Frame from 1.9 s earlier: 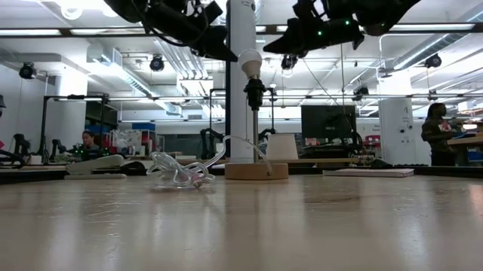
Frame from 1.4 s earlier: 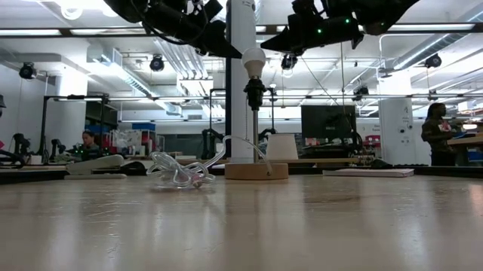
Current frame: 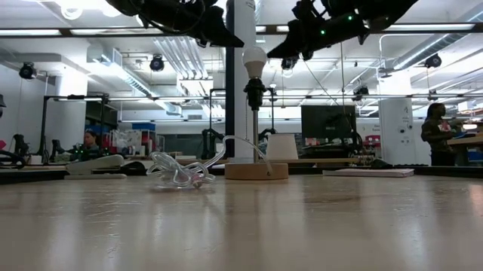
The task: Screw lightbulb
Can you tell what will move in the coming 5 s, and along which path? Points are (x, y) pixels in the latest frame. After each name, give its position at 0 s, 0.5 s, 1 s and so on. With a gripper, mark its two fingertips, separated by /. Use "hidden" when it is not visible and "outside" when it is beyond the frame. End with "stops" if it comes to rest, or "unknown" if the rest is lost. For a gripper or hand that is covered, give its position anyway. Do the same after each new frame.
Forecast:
robot's left gripper: (242, 45)/(242, 45) (244, 51)/(244, 51) (246, 53)/(246, 53) (243, 57)/(243, 57) (239, 57)/(239, 57) (241, 51)/(241, 51) (244, 56)/(244, 56) (241, 60)/(241, 60) (239, 54)/(239, 54) (244, 56)/(244, 56) (241, 60)/(241, 60)

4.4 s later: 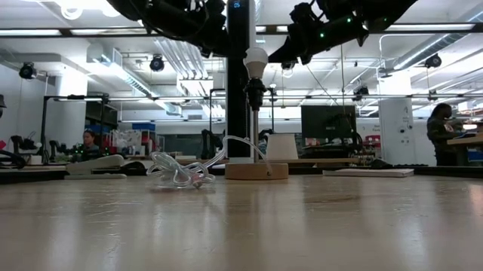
robot's left gripper: (245, 56)/(245, 56) (242, 60)/(242, 60) (241, 57)/(241, 57) (238, 64)/(238, 64) (244, 58)/(244, 58) (238, 67)/(238, 67) (245, 58)/(245, 58) (241, 65)/(241, 65) (240, 63)/(240, 63) (239, 66)/(239, 66) (235, 64)/(235, 64)

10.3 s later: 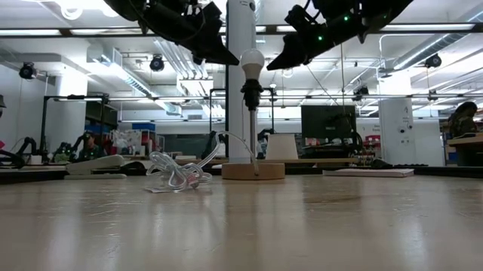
robot's right gripper: (269, 67)/(269, 67) (264, 62)/(264, 62) (269, 64)/(269, 64) (266, 60)/(266, 60) (263, 57)/(263, 57) (269, 62)/(269, 62) (264, 59)/(264, 59) (267, 61)/(267, 61) (269, 61)/(269, 61) (265, 55)/(265, 55) (271, 55)/(271, 55)

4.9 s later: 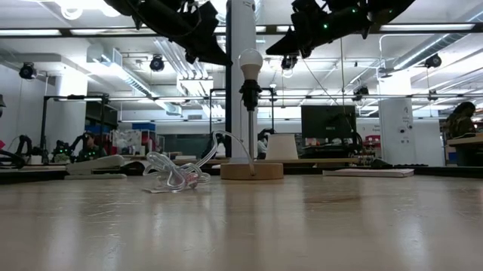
robot's right gripper: (269, 52)/(269, 52) (265, 63)/(265, 63) (262, 60)/(263, 60) (267, 64)/(267, 64) (264, 60)/(264, 60) (261, 57)/(261, 57) (267, 62)/(267, 62) (265, 59)/(265, 59) (269, 64)/(269, 64) (263, 63)/(263, 63) (264, 67)/(265, 67)

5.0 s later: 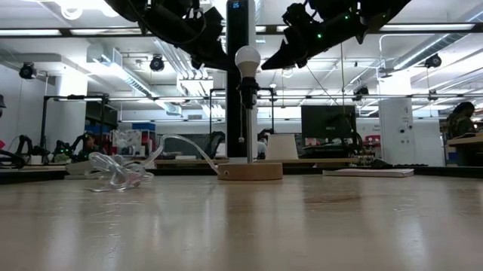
robot's left gripper: (236, 69)/(236, 69) (234, 90)/(234, 90) (238, 109)/(239, 108) (255, 126)/(257, 126) (254, 128)/(255, 128) (239, 132)/(243, 132) (224, 71)/(225, 71) (231, 62)/(231, 62) (233, 55)/(233, 55) (237, 60)/(237, 60) (238, 63)/(238, 63)
robot's right gripper: (264, 67)/(265, 67) (266, 75)/(266, 75) (262, 72)/(263, 73) (262, 72)/(264, 74) (260, 69)/(262, 72) (270, 80)/(272, 81) (268, 68)/(268, 68) (264, 62)/(264, 63) (262, 57)/(262, 57) stops

